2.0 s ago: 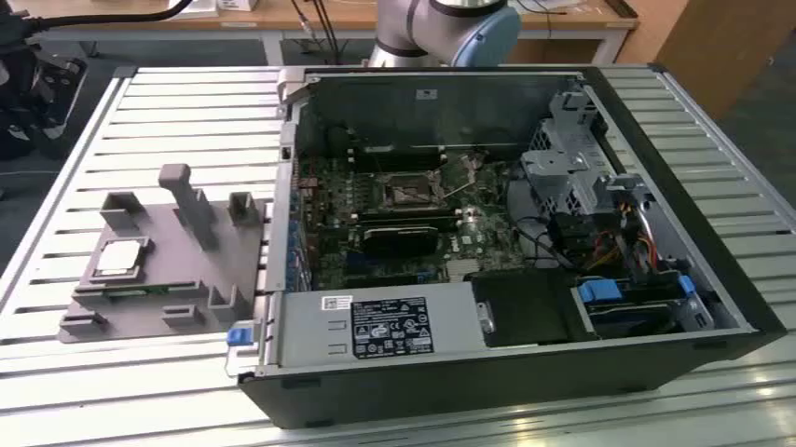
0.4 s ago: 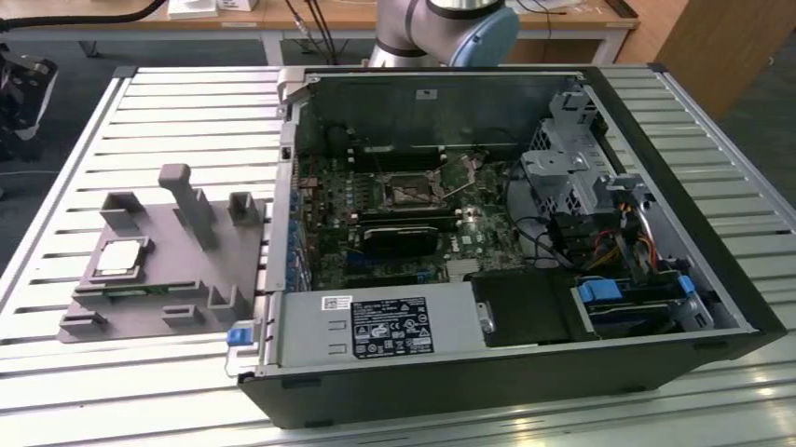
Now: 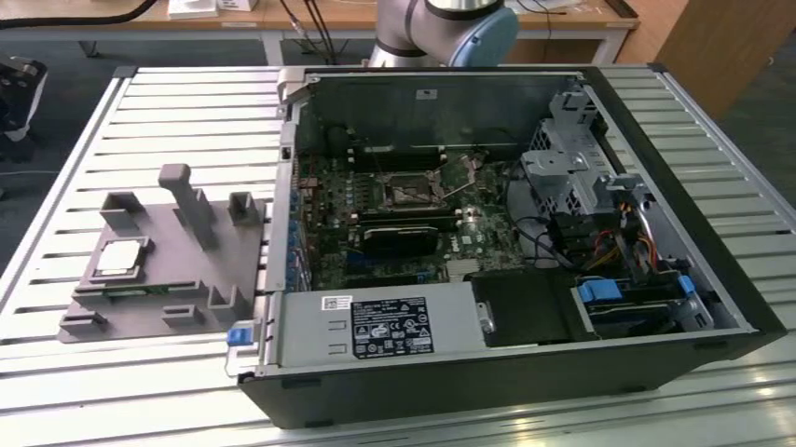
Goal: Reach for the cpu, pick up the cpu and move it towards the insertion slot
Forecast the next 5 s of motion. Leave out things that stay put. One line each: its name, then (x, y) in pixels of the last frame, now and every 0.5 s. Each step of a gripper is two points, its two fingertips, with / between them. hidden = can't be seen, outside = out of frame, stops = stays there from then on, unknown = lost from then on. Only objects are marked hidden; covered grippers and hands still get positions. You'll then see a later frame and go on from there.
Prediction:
gripper: (27, 156)/(26, 156) (40, 161)/(18, 162) (56, 167)/(11, 169) (68, 171)/(8, 174) (77, 175)/(6, 179) (82, 181)/(12, 186) (87, 187)/(18, 192) (92, 193)/(24, 198) (96, 198)/(29, 203) (101, 204)/(35, 209) (104, 209)/(40, 214)

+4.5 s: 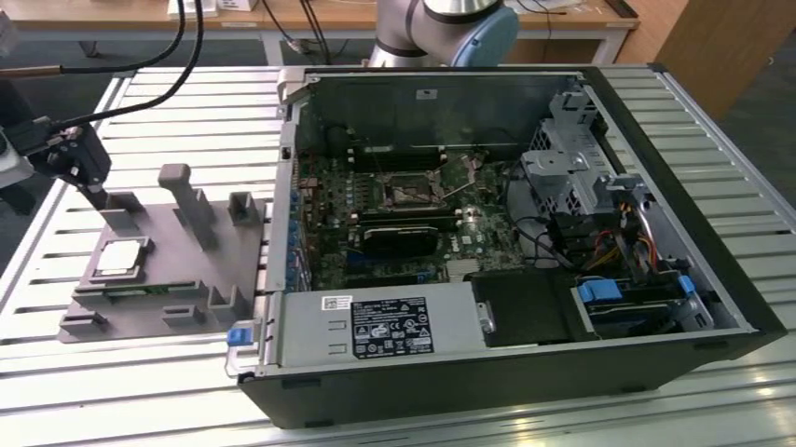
gripper: (101, 204)/(35, 209) (104, 209)/(40, 214) (108, 213)/(44, 218) (111, 217)/(48, 222) (113, 219)/(51, 224) (115, 222)/(54, 227) (119, 227)/(59, 232) (124, 231)/(64, 237) (128, 236)/(69, 241) (131, 239)/(72, 244) (133, 243)/(76, 247)

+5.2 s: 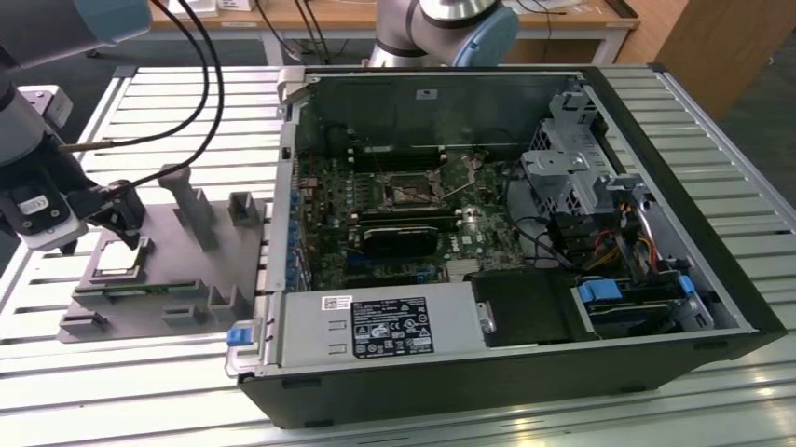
gripper: (134, 244)/(77, 248) (137, 244)/(80, 249) (139, 247)/(83, 251) (141, 250)/(86, 254) (140, 252)/(92, 256) (141, 253)/(93, 257) (139, 254)/(97, 258) stops

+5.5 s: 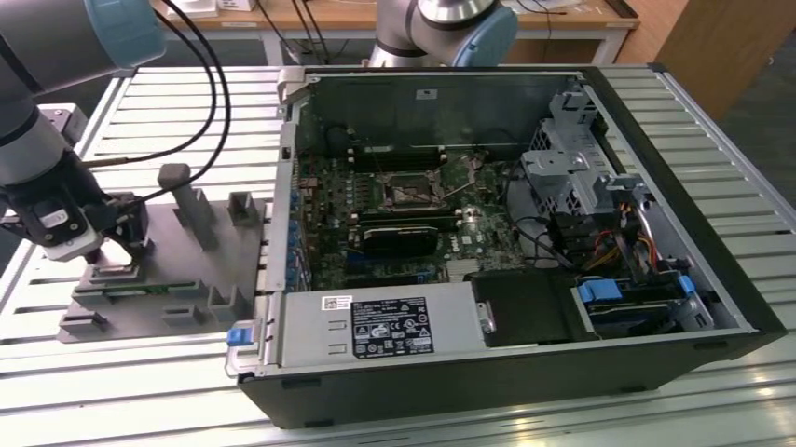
silver square CPU: (114, 255) (110, 249) (105, 244) (100, 239) (97, 235) (94, 233) (91, 230) (89, 226) (85, 221) (81, 216) (75, 209)
gripper: (137, 254)/(100, 257) (133, 250)/(96, 253) (129, 244)/(91, 247) (126, 240)/(87, 243) (123, 236)/(83, 239) (120, 232)/(80, 235) (118, 229)/(78, 232) (117, 226)/(76, 229) (114, 223)/(73, 226) (110, 218)/(69, 220) (105, 210)/(62, 213)

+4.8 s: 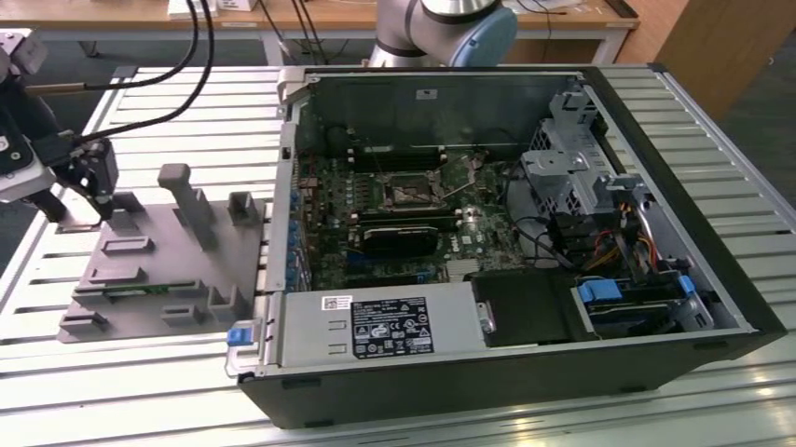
silver square CPU: (78, 214) (70, 203) (62, 192) (53, 182) (45, 171) (35, 160) (24, 148) (17, 138) (13, 132) (25, 130) (40, 130)
gripper: (107, 214)/(65, 216) (100, 205)/(57, 207) (93, 195)/(49, 197) (85, 184)/(39, 186) (77, 172)/(30, 175) (68, 161)/(19, 163) (58, 148)/(8, 150) (48, 135)/outside (46, 130)/outside (54, 130)/(2, 132) (68, 130)/(16, 132)

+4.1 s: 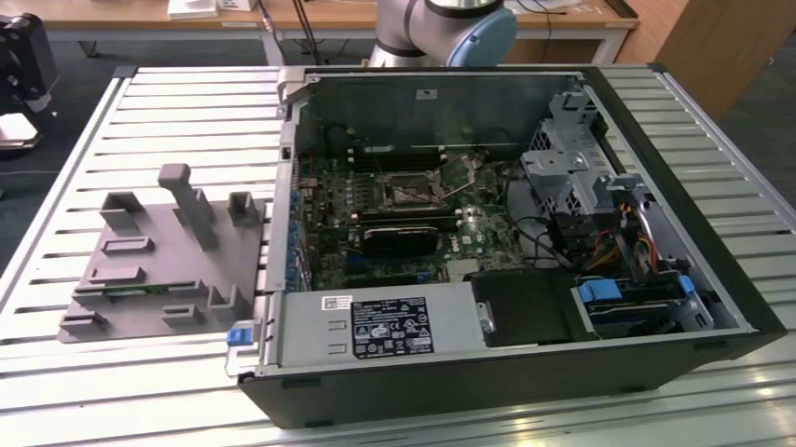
silver square CPU: (12, 130) (28, 130) (43, 130) (58, 130) (73, 129) (86, 129) (97, 129) (107, 128) (118, 128) (128, 128) (137, 127)
gripper: (47, 130)/outside (57, 130)/(4, 132) (71, 130)/(19, 132) (88, 129)/(37, 131) (103, 129)/(52, 130) (121, 128)/(70, 130) (131, 128)/(80, 130) (140, 128)/(90, 129) (150, 127)/(100, 129) (160, 127)/(110, 129) (169, 127)/(119, 129)

